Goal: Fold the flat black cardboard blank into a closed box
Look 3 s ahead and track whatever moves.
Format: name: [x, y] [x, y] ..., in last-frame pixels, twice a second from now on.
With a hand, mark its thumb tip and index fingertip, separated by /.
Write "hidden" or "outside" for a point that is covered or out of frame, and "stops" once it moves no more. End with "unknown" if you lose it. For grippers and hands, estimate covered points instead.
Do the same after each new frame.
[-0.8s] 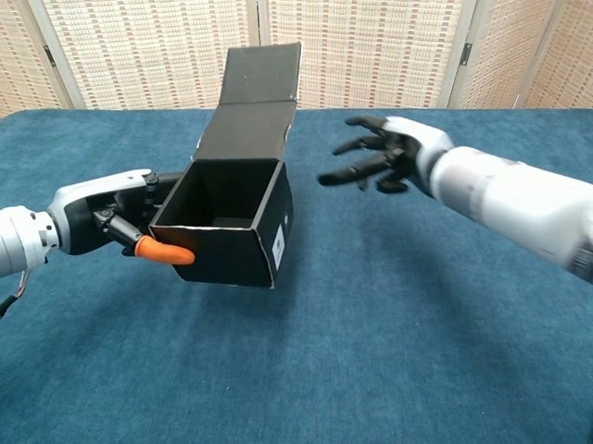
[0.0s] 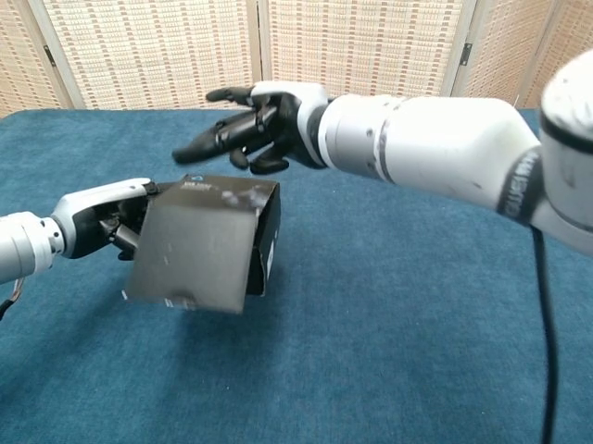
black cardboard box: [208, 241] [201, 252] [201, 258] [205, 255] [213, 246] [219, 237] [218, 232]
left robot hand: [174, 264]/[189, 185] [170, 280]/[183, 205] [157, 294]/[180, 199] [132, 284]/[167, 189] [122, 275]/[157, 180] [114, 265]/[146, 169] [86, 239]/[114, 138]
right robot hand: [174, 156]/[207, 96] [191, 238]/[188, 136] [204, 261]/[184, 151] [209, 267]/[184, 160] [226, 269]/[197, 182] [244, 244]/[219, 180] [264, 190]/[241, 130]

